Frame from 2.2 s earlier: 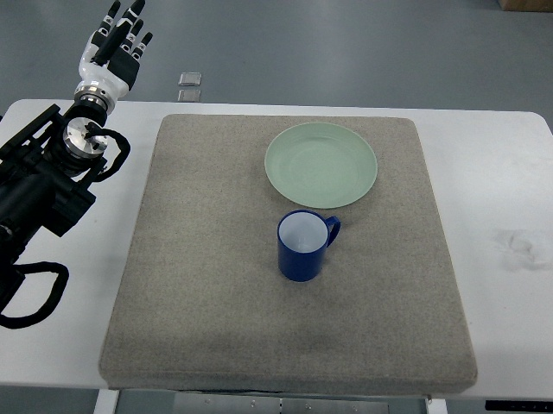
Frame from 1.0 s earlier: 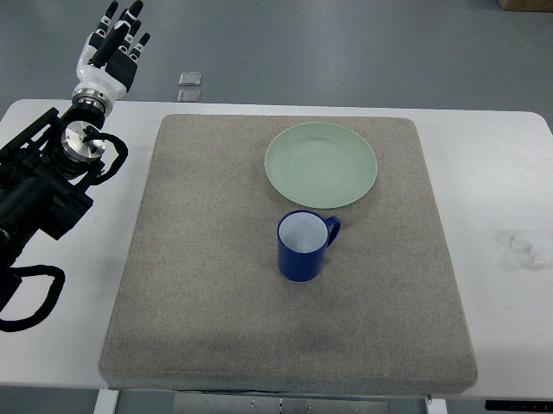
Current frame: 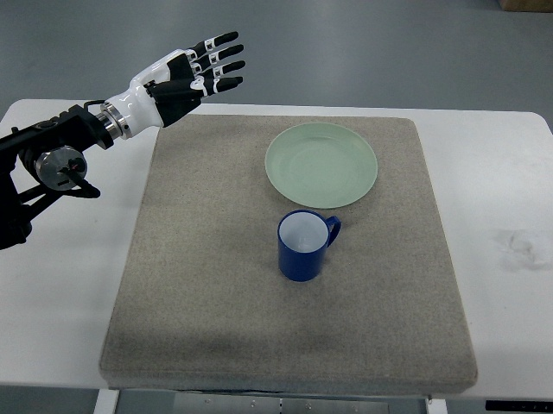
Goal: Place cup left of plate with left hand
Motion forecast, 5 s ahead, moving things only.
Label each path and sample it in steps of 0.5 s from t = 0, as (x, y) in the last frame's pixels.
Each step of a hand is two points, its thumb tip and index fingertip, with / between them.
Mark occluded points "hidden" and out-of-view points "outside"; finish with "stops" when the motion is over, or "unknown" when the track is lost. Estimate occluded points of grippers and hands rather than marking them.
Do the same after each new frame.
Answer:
black and white robot hand: (241, 80)/(237, 34) (224, 145)/(248, 88) (199, 190)/(226, 131) (217, 219)/(247, 161) (251, 246)/(285, 186) (280, 260)/(315, 198) (289, 264)/(324, 204) (294, 267)/(327, 207) (298, 270)/(332, 210) (307, 265)/(336, 213) (310, 254)/(337, 211)

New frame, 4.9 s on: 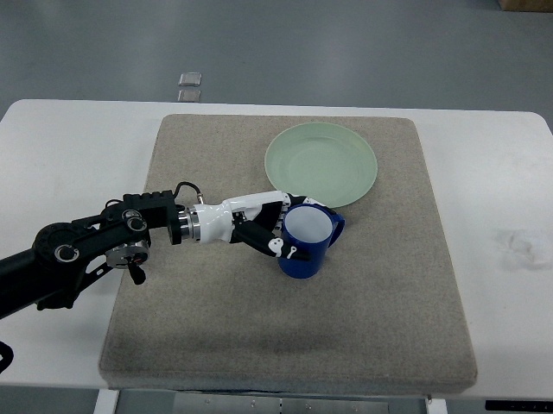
blue mug with white interior: (308, 241) (308, 226) (274, 189) (241, 152) (208, 116) (194, 124) (179, 133) (176, 142) (180, 148) (182, 152) (182, 153)
black and white robot hand: (309, 257)/(337, 214) (312, 240)/(335, 199) (282, 202)/(296, 158) (251, 163)/(257, 118) (221, 126)/(219, 80) (207, 132)/(203, 89) (193, 137)/(186, 98) (190, 144)/(182, 106) (195, 147)/(184, 105) (182, 120)/(163, 76) (150, 59)/(122, 20)

